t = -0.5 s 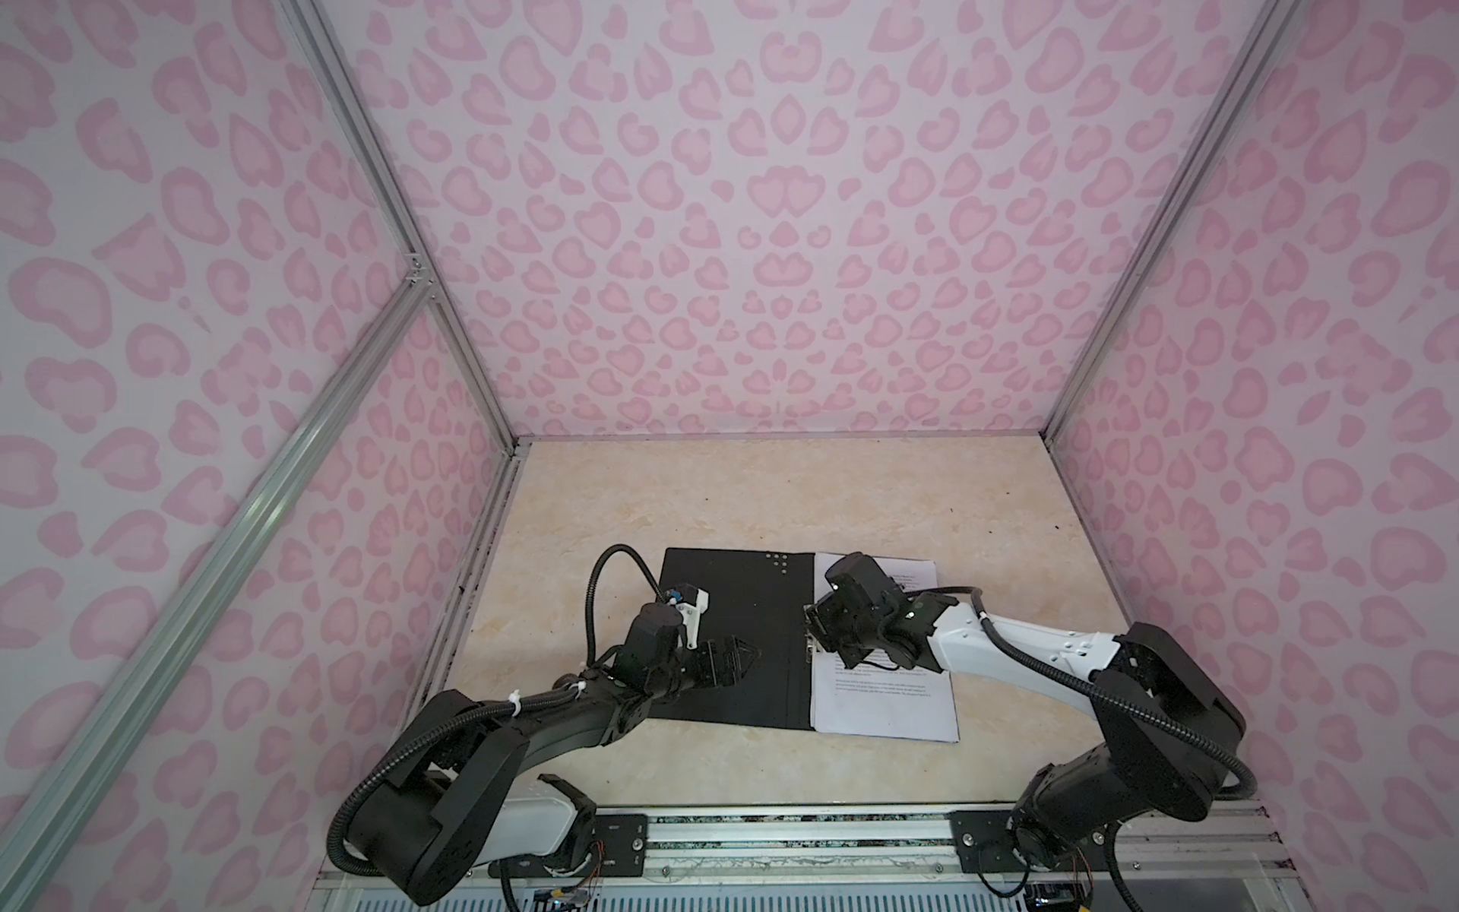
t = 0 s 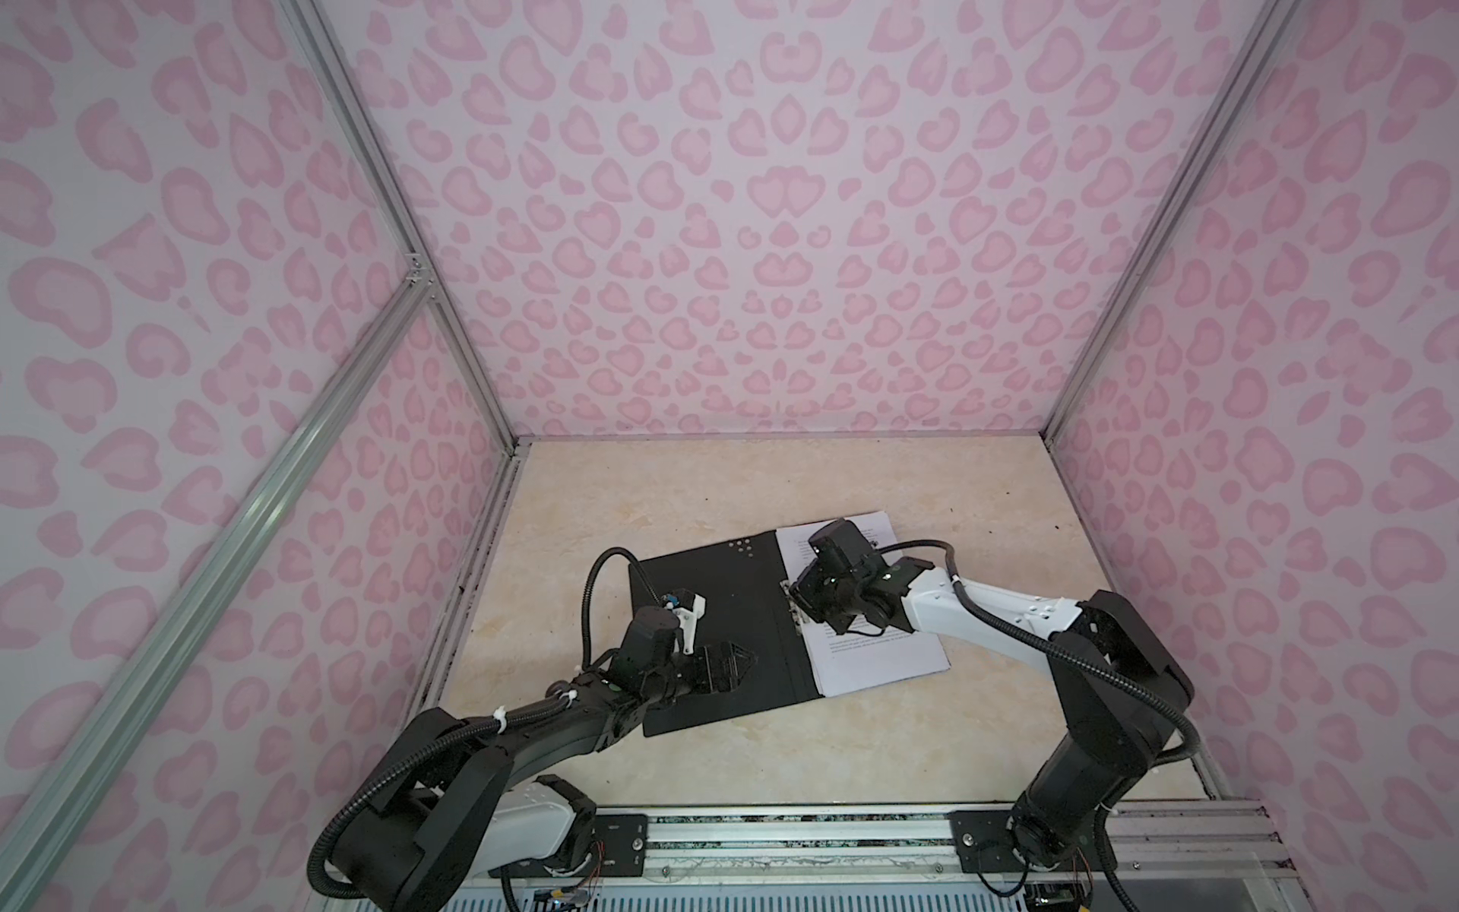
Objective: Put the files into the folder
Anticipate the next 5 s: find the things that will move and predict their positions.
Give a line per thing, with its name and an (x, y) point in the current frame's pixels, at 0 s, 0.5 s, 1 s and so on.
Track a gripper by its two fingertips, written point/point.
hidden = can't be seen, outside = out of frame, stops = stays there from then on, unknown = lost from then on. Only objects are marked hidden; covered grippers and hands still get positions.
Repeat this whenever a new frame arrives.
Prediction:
robot's left gripper: (712, 663)/(754, 658) (696, 664)/(742, 658) (691, 655)/(738, 645) (693, 652)/(739, 643) (693, 652)/(739, 643) (693, 651)/(740, 641) stops
robot's right gripper: (796, 598)/(797, 599) (793, 603)/(794, 604) (788, 596)/(790, 598) (786, 590)/(790, 594) (790, 587)/(792, 591) (794, 598)/(794, 599) (807, 624)/(807, 625) stops

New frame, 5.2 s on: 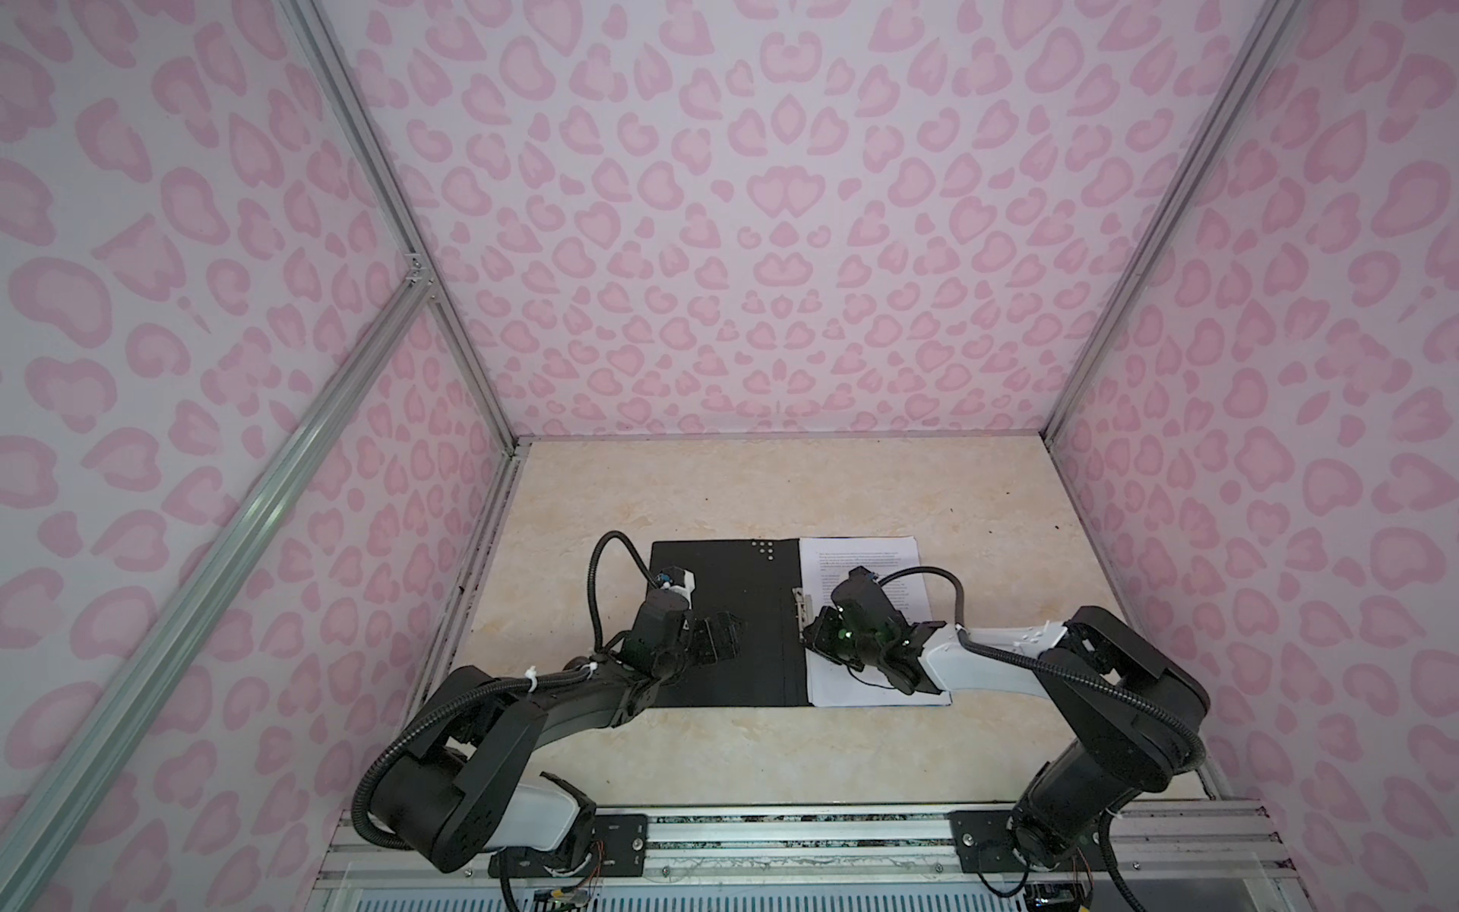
black folder: (796, 620) (796, 620) (796, 620) (796, 620) (796, 620) (805, 615) (816, 609) (843, 613) stops
robot's left gripper: (696, 640)/(742, 630) (698, 640)/(745, 633) (636, 654)/(686, 637) (627, 671)/(674, 646) (646, 669)/(689, 644) (668, 632)/(705, 612) (763, 628)/(802, 627) (867, 650)/(918, 660) (721, 591)/(772, 592) (509, 632)/(566, 595) (532, 595)/(589, 575)
robot's right gripper: (806, 631)/(809, 633) (811, 598)/(833, 609) (915, 612)/(960, 637) (919, 633)/(957, 659) (906, 625)/(941, 646) (907, 619)/(943, 639) (890, 624)/(926, 642) (964, 597)/(996, 634) (974, 593)/(1008, 625) (997, 564)/(1050, 593) (995, 559)/(1052, 580)

